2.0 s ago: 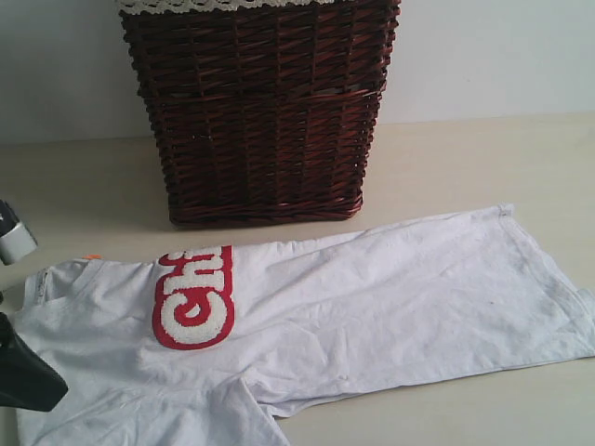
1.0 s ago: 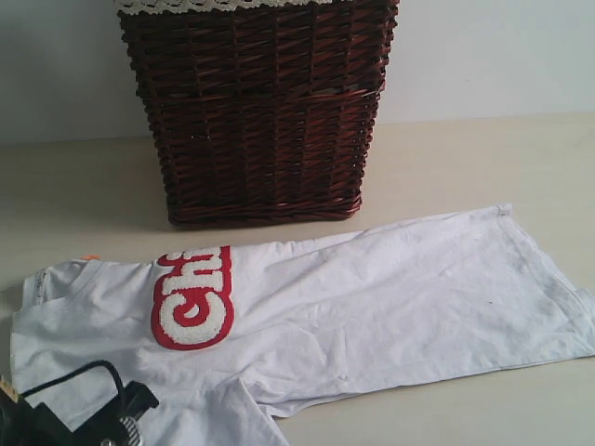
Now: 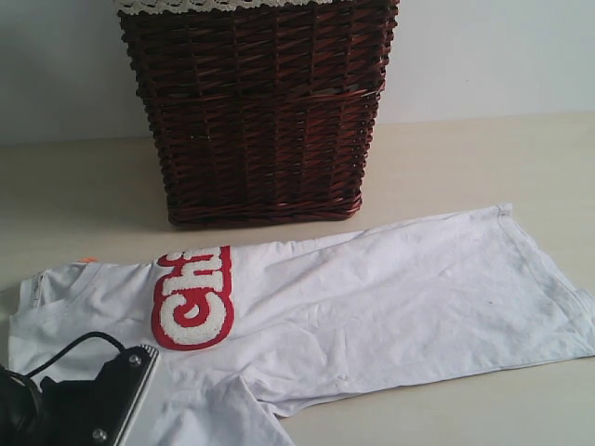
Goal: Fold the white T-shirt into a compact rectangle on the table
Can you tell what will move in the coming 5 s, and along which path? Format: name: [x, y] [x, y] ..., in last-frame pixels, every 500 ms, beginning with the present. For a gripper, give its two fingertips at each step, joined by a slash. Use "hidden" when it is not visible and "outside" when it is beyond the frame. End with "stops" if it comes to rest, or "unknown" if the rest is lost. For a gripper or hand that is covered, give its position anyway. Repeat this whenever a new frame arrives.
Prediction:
white T-shirt with red lettering: [284, 325] [286, 325] [289, 324] [292, 320] [296, 314] stops
robot's left gripper: outside outside [171, 352]/[171, 354] [159, 303]/[160, 303] [115, 275]/[151, 283] [204, 306]/[211, 327] [198, 328]/[198, 328] [115, 241]/[116, 241] [50, 227]/[59, 229] [6, 302]/[68, 274] outside/[51, 303]

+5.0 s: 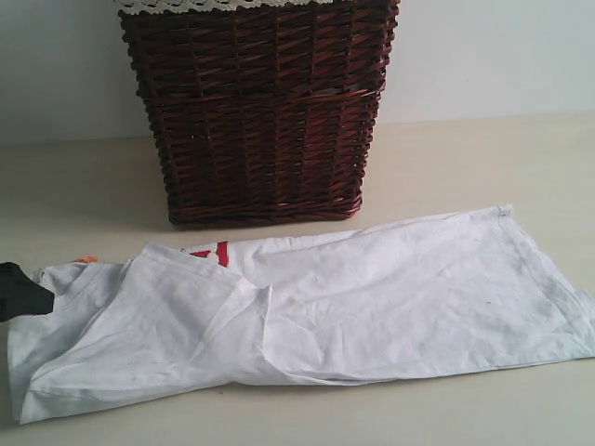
white T-shirt with red lettering: [296, 314] [297, 314] [278, 315] [258, 317] [226, 321] [177, 331] [183, 328] [223, 310] [289, 319] [305, 316] [306, 315]
robot's left gripper: outside/[51, 303] [59, 324]/[85, 326] outside/[5, 335] [0, 327]/[8, 327] outside outside outside [129, 189]/[135, 189] [380, 244]/[388, 248] [384, 196]/[464, 225] [329, 191]/[333, 193]

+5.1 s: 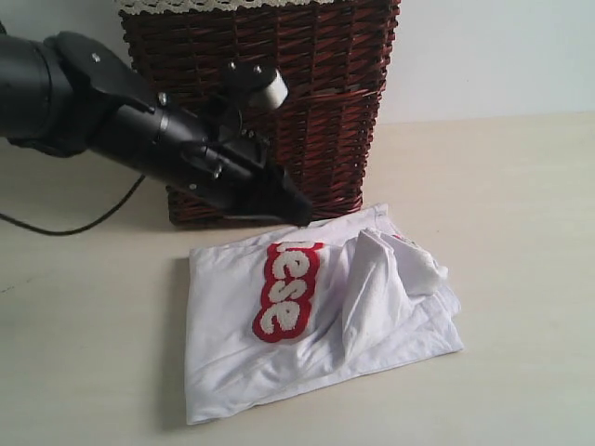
white T-shirt with red lettering: [306, 315] [306, 315] [306, 315] [319, 318] [337, 322] stops
robot's left gripper: [315, 221]/[315, 221] [386, 305]/[387, 305] [349, 222]/[350, 222] [403, 343]/[403, 343] [379, 263]/[379, 263] [139, 43]/[139, 43] outside outside outside outside outside

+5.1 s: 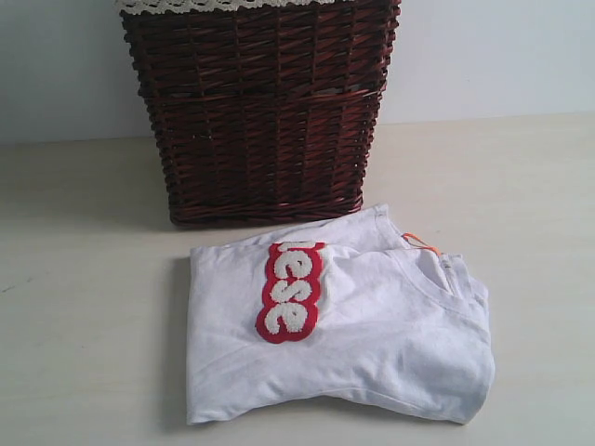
white T-shirt with red lettering: [337, 322] [337, 322] [337, 322] [337, 322] [337, 322] [337, 322] [337, 322] [339, 325] [353, 335] [361, 342] [361, 342]
robot's right gripper: outside outside outside outside outside [446, 257]/[447, 248] [439, 291]/[459, 258] [442, 317]/[456, 294] [484, 361]/[484, 355] [470, 321]/[471, 314] [478, 325]/[479, 316]

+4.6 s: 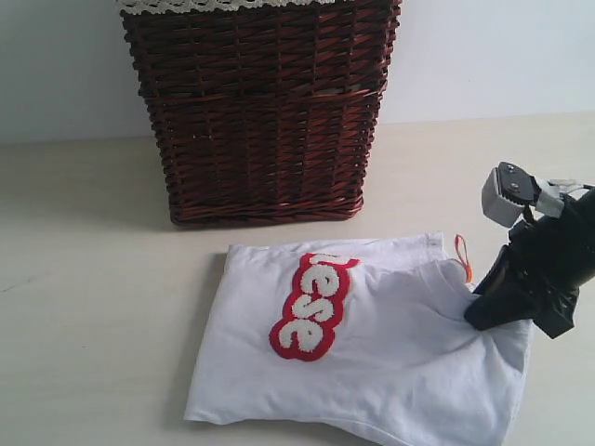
white T-shirt with red lettering: [361, 342] [362, 342] [362, 342] [362, 342] [362, 342] [361, 341] [367, 334] [378, 321] [378, 320] [355, 340] [337, 355]
robot's right gripper: [471, 325]/[472, 313] [479, 323]/[479, 319] [478, 338]/[481, 315] [478, 316]/[483, 304] [482, 334]/[496, 312] [489, 335]/[491, 333] [477, 248]/[479, 247] [475, 262]/[502, 245] [412, 275]/[418, 270] [377, 349]/[377, 349] [385, 181]/[387, 180]

